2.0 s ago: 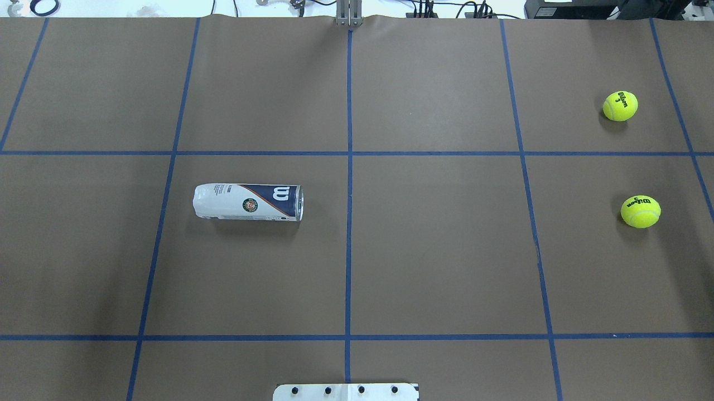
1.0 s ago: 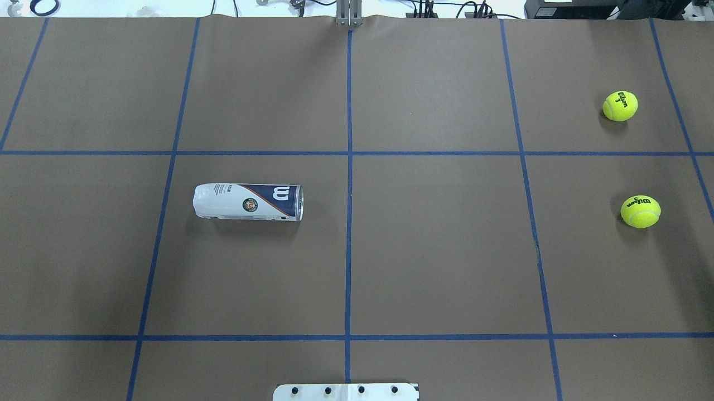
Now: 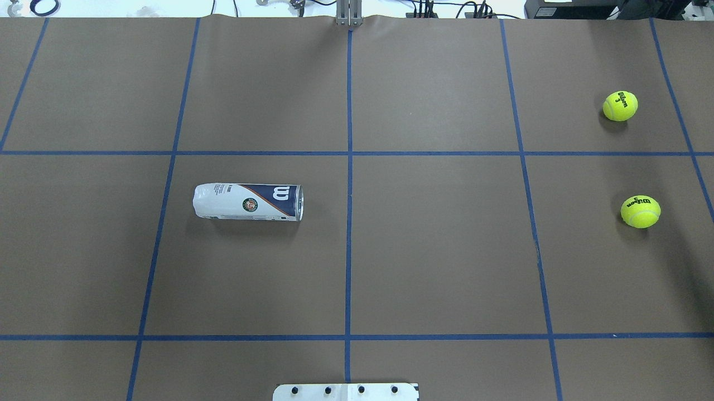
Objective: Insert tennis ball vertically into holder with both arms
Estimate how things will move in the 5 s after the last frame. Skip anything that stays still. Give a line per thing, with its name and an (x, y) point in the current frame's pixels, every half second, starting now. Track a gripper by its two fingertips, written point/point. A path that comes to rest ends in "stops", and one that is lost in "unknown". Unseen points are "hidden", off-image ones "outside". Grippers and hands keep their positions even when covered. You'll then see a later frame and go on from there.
robot's left gripper: outside outside (6, 39)/(35, 75) (115, 48)/(135, 87) (204, 98)/(217, 137) (253, 129)/(259, 171) (277, 151)/(280, 194) (288, 168)/(289, 210) (290, 176)/(290, 217) (295, 179)/(295, 219) (295, 181)/(295, 220)

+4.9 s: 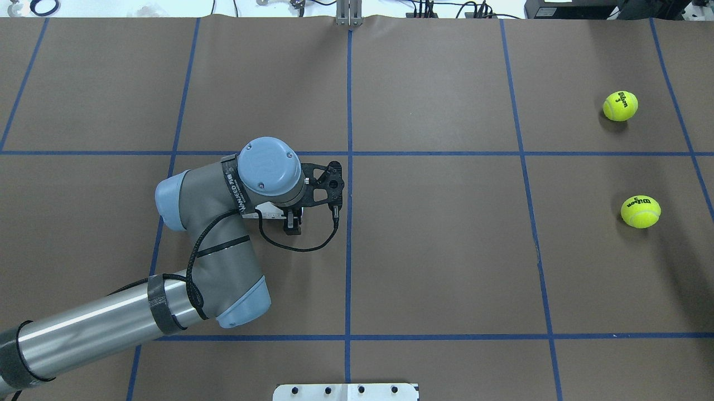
tennis ball can: (249, 202) (249, 200) (251, 197) (265, 178) (298, 155) (338, 152) (362, 147) (360, 135) (356, 145) (353, 157) (355, 168)
robot's left gripper: (296, 181)/(296, 220) (296, 182)/(296, 220) (298, 183)/(298, 216) (314, 159)/(315, 195) (344, 127)/(349, 165) (377, 111)/(390, 151) (384, 100)/(400, 136) (370, 87)/(387, 121) (358, 96)/(374, 129) (355, 115)/(370, 148) (358, 127)/(373, 160)

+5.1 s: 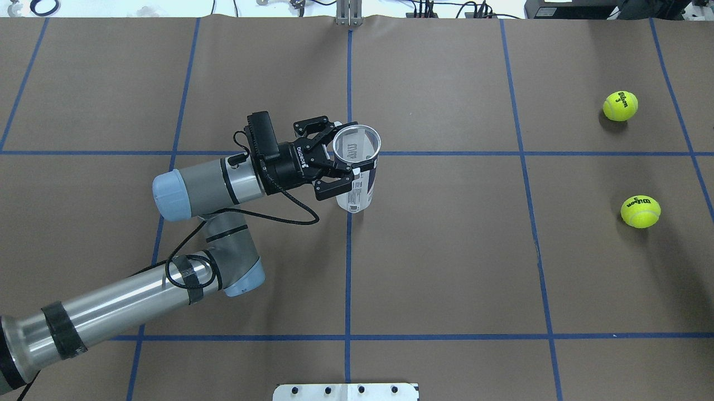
yellow tennis ball: (640, 212) (640, 212) (640, 212) (640, 212) (640, 212) (640, 212) (640, 212) (629, 207) (612, 183) (588, 153) (556, 135)
robot's right gripper: outside (683, 149)/outside (668, 159)/(706, 148) (639, 182)/(678, 175) (625, 204)/(664, 197) (626, 214)/(666, 205) (623, 219)/(661, 210) (615, 216)/(642, 209) (596, 191)/(622, 185) (571, 159)/(599, 155) (540, 142)/(569, 141)

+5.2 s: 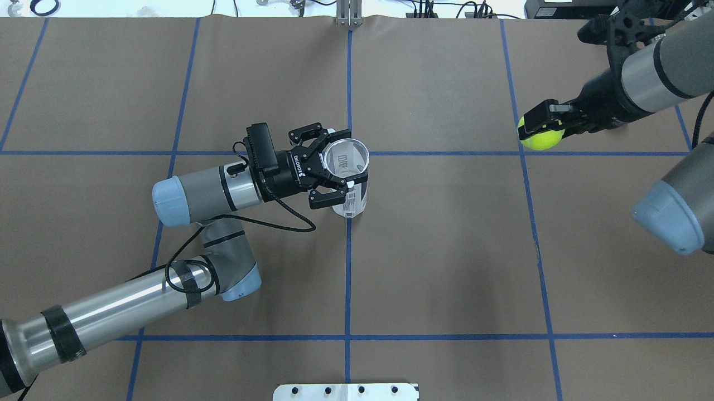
yellow tennis ball: (541, 129) (499, 118) (446, 120) (395, 125) (349, 130) (348, 151) (348, 173) (348, 190) stops
robot's right gripper: (522, 135)/(553, 135) (479, 122)/(513, 125) (422, 120)/(461, 127) (366, 127)/(406, 135) (330, 130)/(368, 137) (326, 139)/(364, 145) (320, 145)/(370, 153) (327, 144)/(380, 151) (416, 107)/(466, 106) (517, 77)/(563, 69) (584, 82)/(622, 71)

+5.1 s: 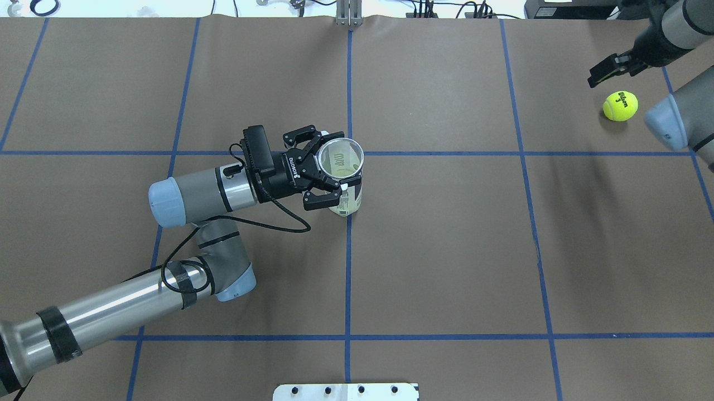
yellow tennis ball: (620, 106) (619, 105) (618, 105) (621, 105) (623, 106) (619, 103) (583, 85) (523, 83) (454, 101) (385, 119) (345, 136)
robot's right gripper: (590, 83)/(627, 73) (615, 99)/(650, 88) (616, 102)/(650, 91) (608, 96)/(643, 84) (606, 106)/(640, 94) (603, 110)/(631, 100) (571, 83)/(596, 78) (492, 64)/(517, 69) (396, 66)/(423, 80) (335, 97)/(366, 112) (329, 129)/(362, 142)

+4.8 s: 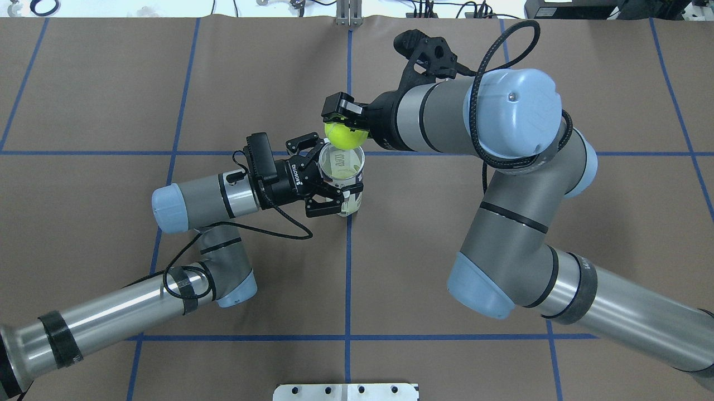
yellow tennis ball: (346, 129) (345, 146) (343, 163) (343, 176) stops
robot's left gripper: (347, 144)/(363, 184) (347, 145)/(363, 185) (348, 145)/(363, 185) (348, 145)/(363, 185) (348, 142)/(364, 183) (343, 125)/(360, 167) (311, 95)/(327, 137) (244, 61)/(263, 98) (135, 13)/(156, 42) (43, 19)/(66, 48) outside/(0, 69)
robot's right gripper: (328, 117)/(361, 130) (329, 138)/(363, 150) (325, 138)/(366, 153) (321, 136)/(369, 153) (384, 105)/(435, 113) (510, 64)/(557, 60) (630, 75)/(675, 64) outside outside outside outside

